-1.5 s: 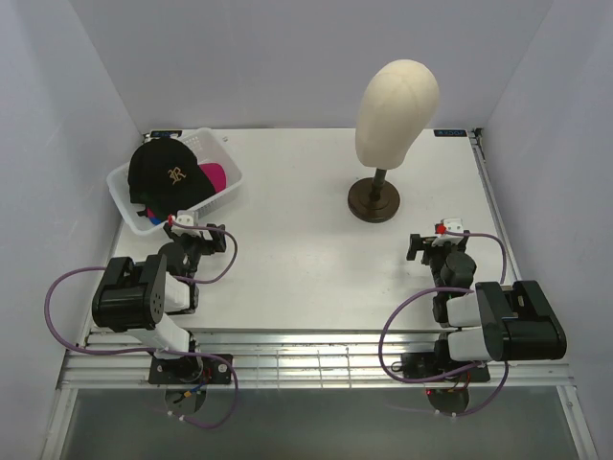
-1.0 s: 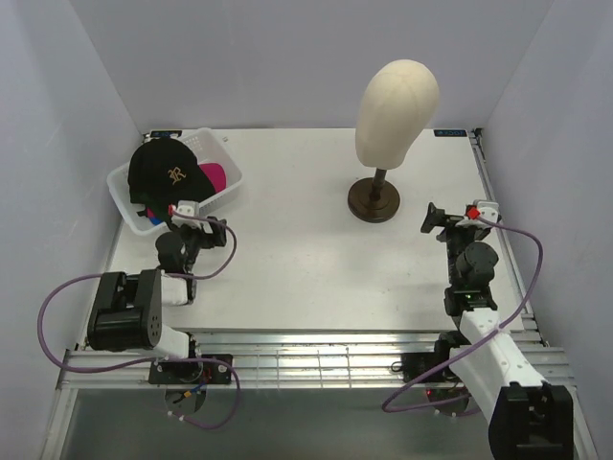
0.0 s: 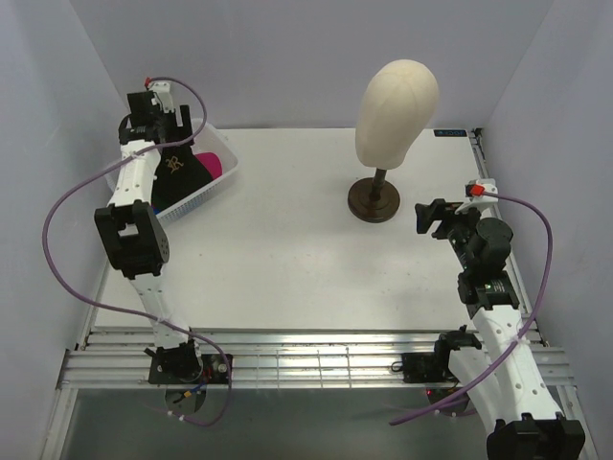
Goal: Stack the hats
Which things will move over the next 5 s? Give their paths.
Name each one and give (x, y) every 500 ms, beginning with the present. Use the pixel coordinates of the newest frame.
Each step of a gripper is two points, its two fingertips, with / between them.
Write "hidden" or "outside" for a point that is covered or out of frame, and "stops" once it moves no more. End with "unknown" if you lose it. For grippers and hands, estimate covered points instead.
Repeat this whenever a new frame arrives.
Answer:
black cap with gold R: (169, 173) (165, 164) (161, 155) (157, 146) (183, 145) (213, 146) (235, 146) (235, 143) (285, 49) (401, 30) (418, 65)
robot's left gripper: (161, 138)/(190, 137) (154, 147)/(166, 146) (149, 147)/(149, 147) (146, 117)/(146, 117) (168, 96)/(168, 96) (219, 104)/(219, 104) (228, 123)/(228, 123) (226, 121)/(226, 121) (178, 85)/(212, 94) (159, 83)/(197, 93) (166, 91)/(202, 101)
robot's right gripper: (417, 204)/(445, 203) (412, 204)/(439, 202) (414, 201)/(440, 198) (413, 192)/(439, 187) (393, 151)/(418, 125) (257, 224)/(257, 189) (241, 181)/(243, 154) (236, 166)/(236, 165) (273, 80)/(274, 79) (369, 33)/(370, 32) (389, 87)/(389, 86)

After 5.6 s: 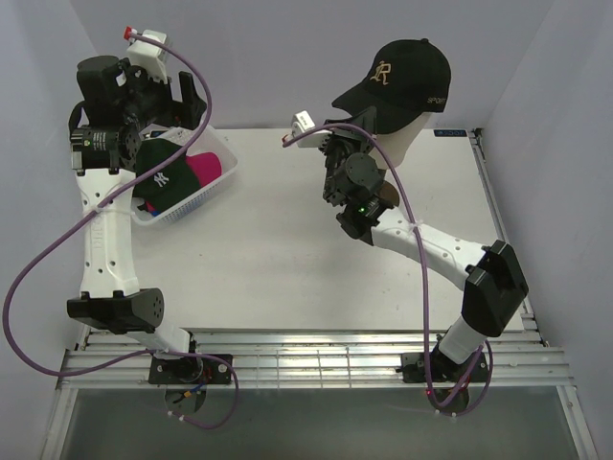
black cap with gold R: (398, 85) (387, 99) stops
green NY cap: (163, 176) (163, 176) (163, 176) (163, 176) (163, 176) (154, 158) (146, 140) (157, 140) (180, 153) (203, 165) (213, 173)
robot's left gripper: (169, 94)/(204, 103) (174, 101)/(208, 111) (176, 104)/(210, 113) (174, 118)/(207, 125) (138, 157)/(167, 157) (151, 158)/(151, 158) (135, 128)/(135, 128) (162, 120)/(162, 120) (194, 141)/(194, 141) (203, 152)/(203, 152) (205, 156)/(205, 156)
robot's right gripper: (370, 108)/(370, 107) (362, 125)/(362, 125) (355, 140)/(369, 120) (278, 184)/(285, 154) (289, 259)/(292, 225) (293, 268)/(299, 234) (289, 262)/(297, 229) (254, 216)/(259, 189) (222, 203)/(216, 194) (214, 192)/(211, 188) (210, 200)/(210, 200)

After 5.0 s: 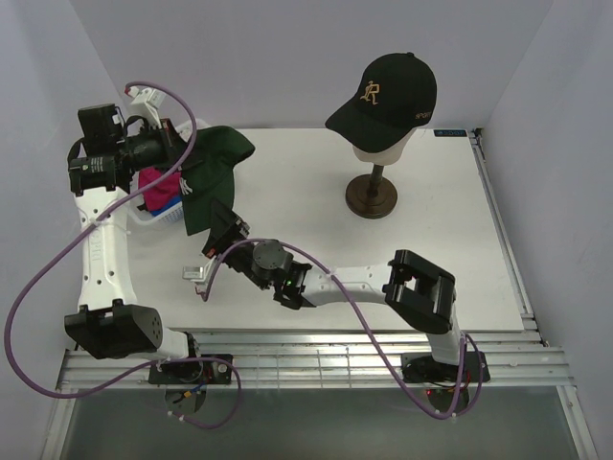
green NY cap: (213, 173) (210, 139) (285, 26) (412, 32) (414, 59) (399, 73) (385, 87) (384, 92) (386, 94) (385, 98) (383, 103)
robot's left gripper: (204, 156)/(204, 156) (164, 111)/(196, 117) (126, 67)/(168, 74) (139, 80)/(176, 85) (143, 85)/(180, 90) (144, 88)/(181, 93) (148, 94)/(183, 99) (151, 100)/(186, 104) (152, 100)/(187, 104) (155, 103)/(189, 107) (159, 106)/(192, 111)
robot's right gripper: (210, 200)/(210, 200) (218, 136)/(218, 136) (301, 36)/(301, 36) (396, 40)/(396, 40) (397, 67)/(397, 66) (381, 94)/(381, 94) (372, 112)/(373, 112) (369, 123)/(372, 120) (355, 140)/(368, 121) (337, 151)/(362, 116) (333, 125)/(342, 113)

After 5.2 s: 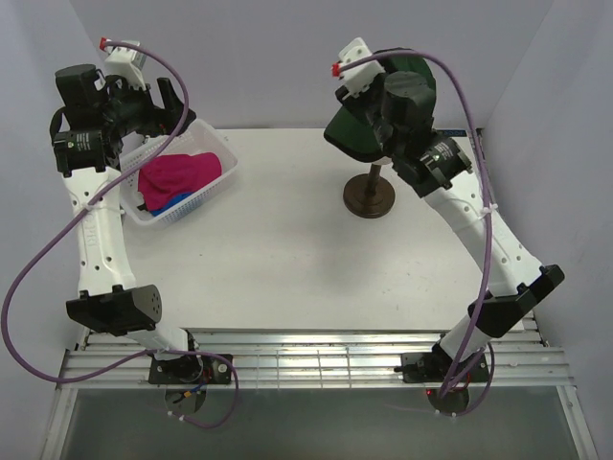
pink cap: (180, 178) (180, 178) (180, 178) (180, 178) (180, 178) (180, 178) (180, 177) (172, 158) (170, 141) (191, 152) (196, 160)
robot's left gripper: (161, 109)/(193, 113) (163, 111)/(195, 115) (164, 113)/(195, 117) (164, 114)/(195, 118) (142, 143)/(169, 145) (153, 175)/(173, 176) (171, 176)/(171, 176) (156, 132)/(156, 132) (156, 106)/(156, 106) (180, 111)/(180, 111) (190, 116)/(190, 116)
robot's right gripper: (360, 91)/(382, 74) (393, 59)/(425, 47) (398, 89)/(424, 84) (399, 86)/(426, 82) (386, 101)/(420, 83) (374, 126)/(406, 105) (370, 129)/(402, 108) (362, 134)/(393, 109) (278, 219)/(291, 183) (234, 209)/(239, 184) (230, 186)/(242, 160)

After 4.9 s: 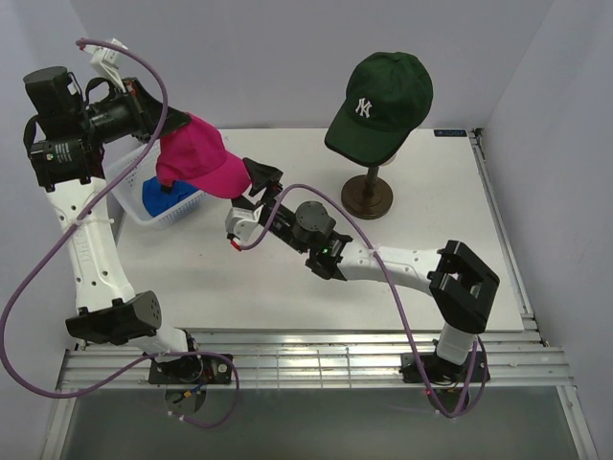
pink cap: (198, 158) (188, 170) (244, 181) (269, 231) (252, 221) (256, 232) (253, 228) (250, 224) (247, 221) (255, 217) (267, 211)
robot's left gripper: (189, 116)/(189, 116) (195, 127)/(195, 127) (171, 122)/(196, 129) (209, 196)/(209, 196) (253, 207)/(254, 207) (247, 198)/(253, 200) (255, 179)/(264, 186) (258, 151)/(274, 185) (272, 178)/(276, 196) (275, 183)/(275, 183) (279, 162)/(279, 162)
robot's right gripper: (229, 188)/(242, 160) (234, 173)/(234, 172) (288, 190)/(288, 190) (305, 231)/(305, 231) (285, 227)/(285, 227) (284, 241)/(284, 241) (312, 206)/(312, 206) (298, 213)/(298, 213) (288, 212)/(288, 212) (287, 225)/(303, 194) (317, 222)/(331, 194)

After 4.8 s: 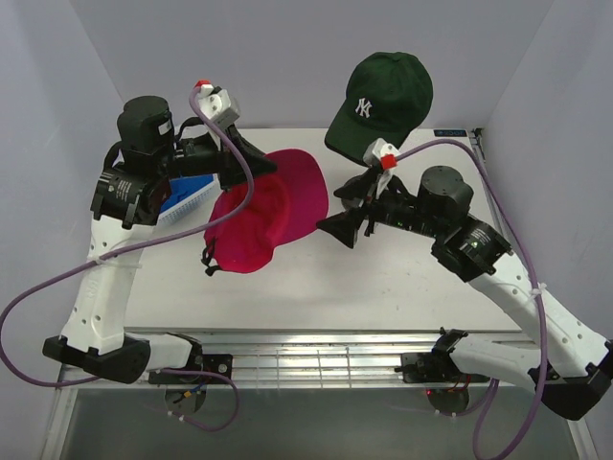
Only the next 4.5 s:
pink cap: (266, 211) (269, 212) (276, 149) (304, 64) (373, 24) (406, 35) (400, 58) (395, 76) (392, 80) (394, 87)
robot's left gripper: (277, 164)/(277, 164) (280, 163)/(280, 163) (261, 134)/(280, 164) (197, 96)/(237, 119) (227, 113)/(260, 133) (228, 117)/(260, 137) (230, 123)/(261, 142) (289, 163)/(302, 179) (324, 176)/(332, 193) (335, 159)/(345, 175)
robot's right gripper: (316, 221)/(332, 193) (304, 204)/(310, 194) (311, 162)/(311, 161) (321, 73)/(321, 73) (397, 12)/(397, 12) (400, 71)/(400, 71) (386, 97)/(386, 97) (390, 98)/(390, 98) (390, 101)/(390, 101) (396, 118)/(396, 118)

